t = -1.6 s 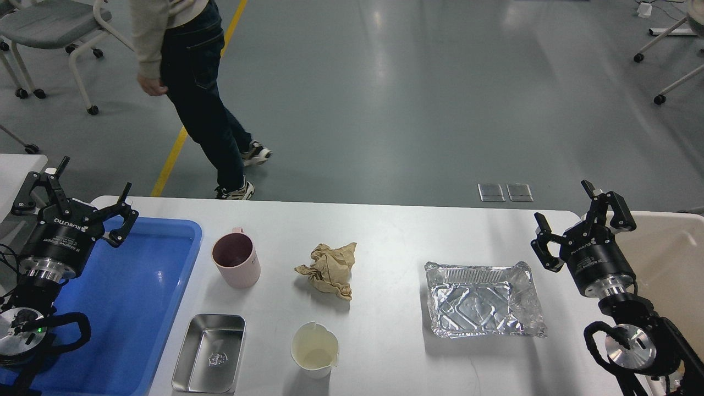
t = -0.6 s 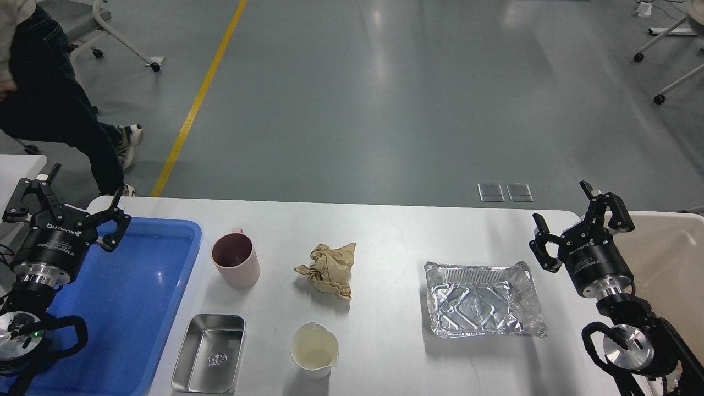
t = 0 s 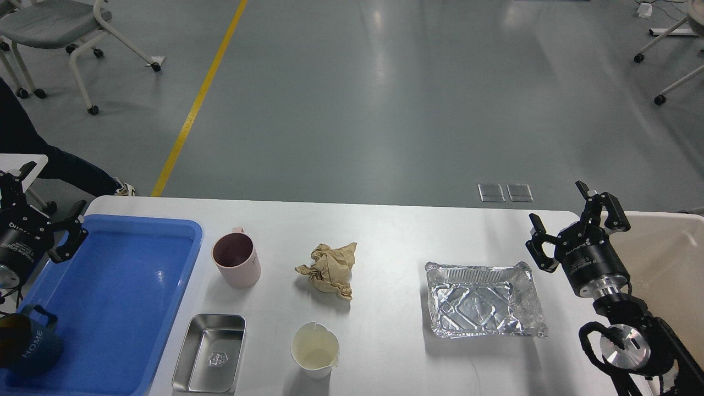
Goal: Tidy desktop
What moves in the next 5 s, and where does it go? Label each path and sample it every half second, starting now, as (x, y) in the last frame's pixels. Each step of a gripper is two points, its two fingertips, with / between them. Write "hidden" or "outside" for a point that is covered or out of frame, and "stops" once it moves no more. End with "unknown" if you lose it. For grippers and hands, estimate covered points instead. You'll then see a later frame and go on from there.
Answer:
robot's left gripper: (37, 165)/(81, 201) (45, 160)/(55, 206) (45, 209)/(18, 244) (71, 197)/(38, 224) (91, 190)/(65, 219) (160, 200)/(136, 227) (213, 228)/(186, 250) (221, 238)/(195, 260) (227, 253)/(212, 265) (225, 259)/(215, 267) (220, 267)/(219, 268)

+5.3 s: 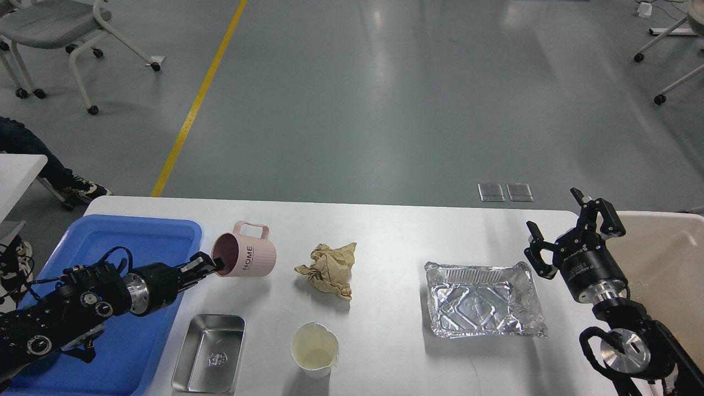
pink mug: (244, 253) (215, 237) (134, 244) (114, 285) (94, 326) (88, 351) (94, 350) stops
robot's left gripper: (220, 261)/(220, 262) (192, 246)/(192, 246) (94, 252)/(93, 253) (57, 315)/(54, 317) (53, 358)/(50, 360) (57, 359)/(52, 361) (81, 335)/(45, 357) (49, 306)/(11, 328) (49, 191)/(16, 212) (75, 196)/(44, 217) (161, 243)/(134, 263)
robot's right gripper: (571, 185)/(531, 215) (571, 184)/(531, 214) (563, 188)/(524, 218) (551, 188)/(513, 218) (551, 189)/(514, 219) (552, 189)/(514, 219) (552, 189)/(514, 219) (553, 185)/(515, 215) (552, 182)/(514, 212) (547, 184)/(510, 214) (547, 184)/(510, 215)

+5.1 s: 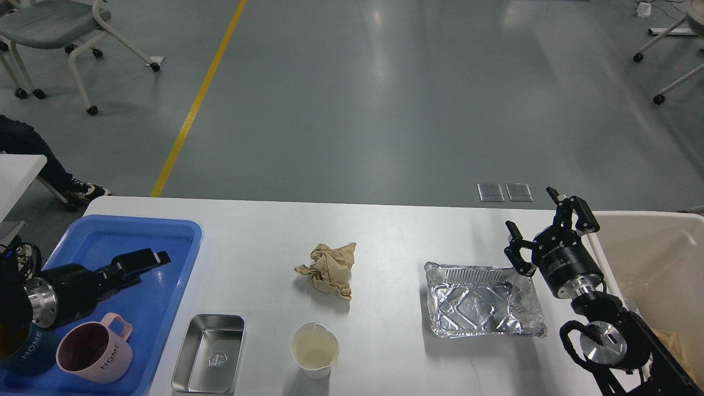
small steel tray: (209, 353) (209, 353) (209, 353) (209, 353) (209, 353) (211, 352) (216, 350) (203, 303) (139, 242) (96, 239) (118, 262)
robot's left gripper: (171, 263)/(143, 281) (209, 296)/(179, 306) (210, 308)/(179, 316) (206, 323)/(175, 331) (205, 328)/(180, 334) (205, 333)/(185, 337) (198, 342)/(198, 342) (196, 315)/(196, 315) (120, 233)/(119, 233) (74, 233)/(72, 234) (95, 260)/(93, 261)

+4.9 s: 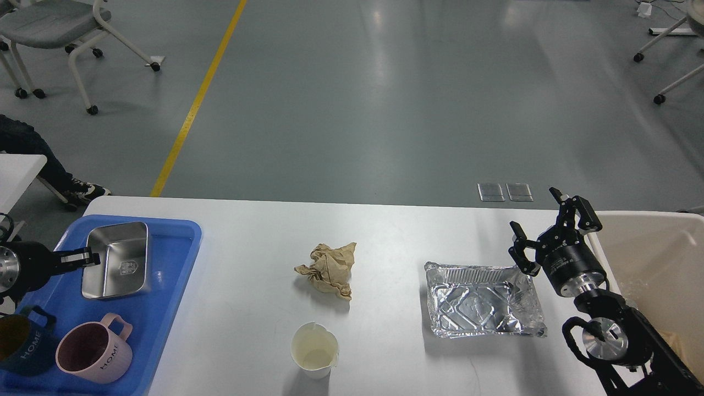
small steel tray: (116, 260) (127, 270) (134, 269) (140, 266) (142, 260) stops
robot's left gripper: (96, 255)/(94, 256) (105, 269)/(103, 270) (114, 261)/(112, 262) (121, 262)/(114, 264) (136, 251)/(98, 263) (136, 253)/(96, 266) (135, 239)/(96, 253) (86, 127)/(78, 164) (127, 121)/(136, 161) (124, 167)/(150, 204) (132, 176)/(164, 209)
robot's right gripper: (550, 185)/(514, 216) (544, 184)/(509, 216) (545, 186)/(510, 217) (545, 185)/(510, 216) (545, 185)/(510, 216) (545, 185)/(510, 216) (545, 184)/(510, 215) (544, 183)/(508, 214) (546, 183)/(512, 215) (545, 181)/(520, 218) (555, 186)/(572, 213)

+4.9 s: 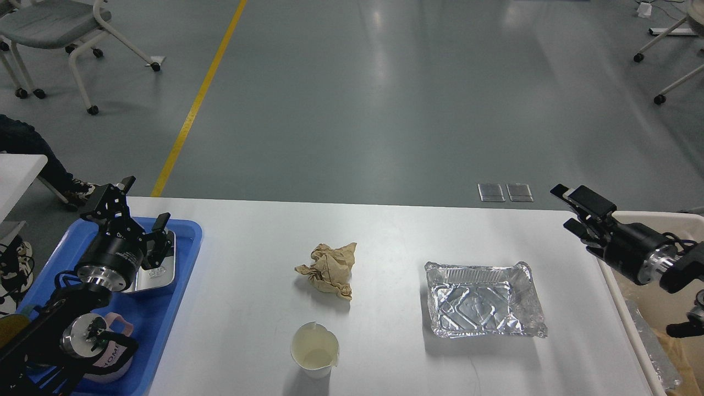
aluminium foil tray: (484, 300) (484, 300) (484, 300) (484, 300) (484, 300) (484, 300) (484, 300) (484, 300) (474, 288) (480, 274) (483, 260)
robot's left gripper: (134, 179)/(165, 212) (126, 169)/(160, 201) (141, 178)/(173, 210) (147, 184)/(178, 216) (147, 189)/(178, 221) (148, 190)/(179, 222) (149, 194)/(180, 225) (148, 198)/(179, 229) (149, 198)/(179, 229) (151, 199)/(181, 230) (155, 199)/(184, 231)
robot's right gripper: (550, 183)/(558, 216) (568, 244)/(608, 243) (638, 266)/(687, 249) (602, 282)/(647, 271) (541, 290)/(580, 285) (519, 296)/(556, 295) (506, 294)/(538, 295) (518, 306)/(518, 306) (510, 297)/(510, 297) (531, 282)/(531, 282) (595, 264)/(595, 264)

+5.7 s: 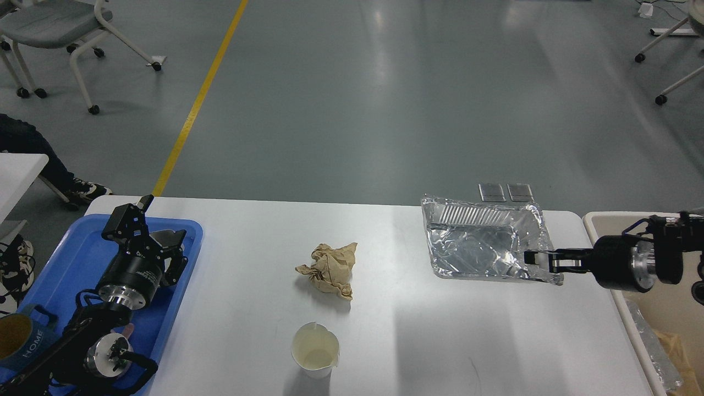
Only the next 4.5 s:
aluminium foil tray: (488, 240) (445, 252) (405, 256) (392, 252) (395, 250) (389, 253) (385, 253) stops
robot's left gripper: (152, 197)/(182, 229) (155, 192)/(185, 224) (155, 195)/(183, 227) (165, 194)/(190, 226) (177, 191)/(201, 225) (117, 203)/(128, 241) (29, 214)/(15, 254) (54, 187)/(39, 225) (141, 232)/(114, 254) (228, 256)/(201, 271)
robot's right gripper: (523, 254)/(523, 254) (480, 261)/(480, 261) (443, 256)/(443, 256) (430, 249)/(430, 249) (433, 248)/(433, 248) (427, 251)/(427, 251) (422, 252)/(422, 252) (417, 252)/(417, 252) stops

